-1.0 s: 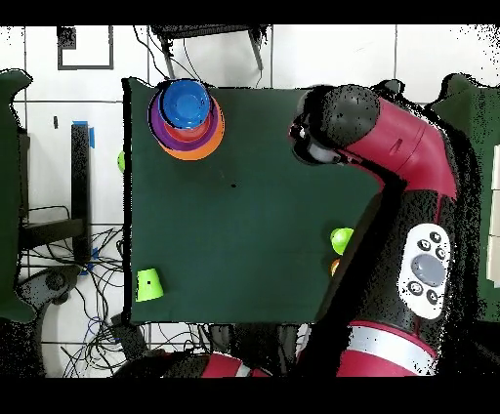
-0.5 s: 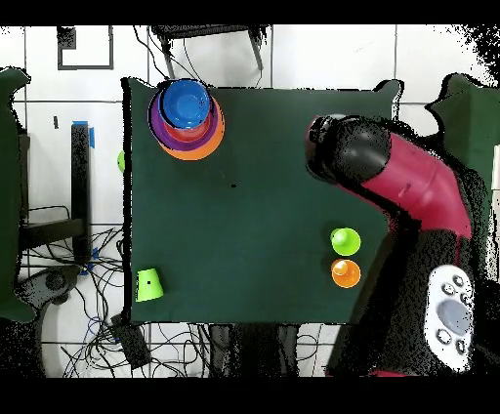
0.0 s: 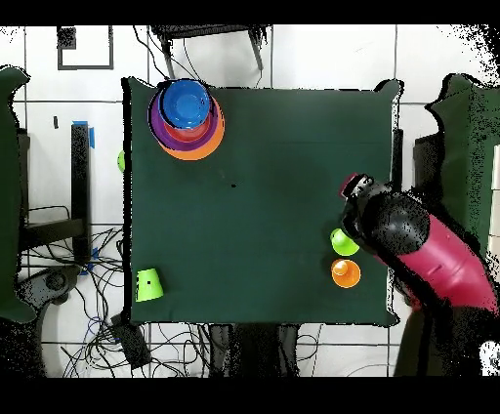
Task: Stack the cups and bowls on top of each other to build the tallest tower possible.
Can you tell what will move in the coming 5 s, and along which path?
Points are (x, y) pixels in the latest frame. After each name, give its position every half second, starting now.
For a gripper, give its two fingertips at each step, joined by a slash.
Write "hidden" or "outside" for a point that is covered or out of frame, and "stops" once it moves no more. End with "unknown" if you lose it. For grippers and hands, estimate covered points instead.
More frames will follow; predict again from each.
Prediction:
robot gripper: (339, 219)/(356, 204) (338, 245)/(355, 231) (328, 252)/(346, 239) (322, 250)/(341, 238) (323, 247)/(342, 236) (324, 245)/(344, 234) (327, 246)/(346, 236) (329, 250)/(348, 240) (330, 253)/(348, 243) (332, 253)/(342, 247) (334, 251)/(341, 247)

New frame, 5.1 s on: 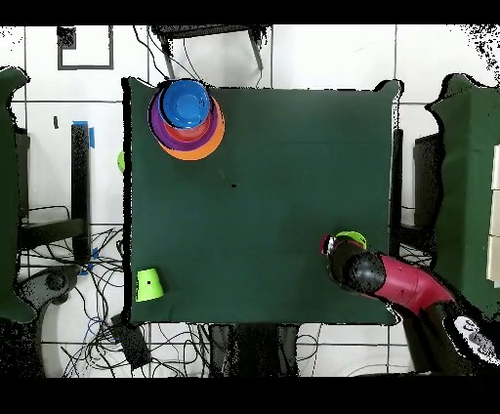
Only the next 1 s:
green plastic cup: (351, 245) (341, 243) (317, 212)
robot gripper: (334, 250)/(341, 247) (324, 246)/(330, 244) (299, 213)/(306, 212)

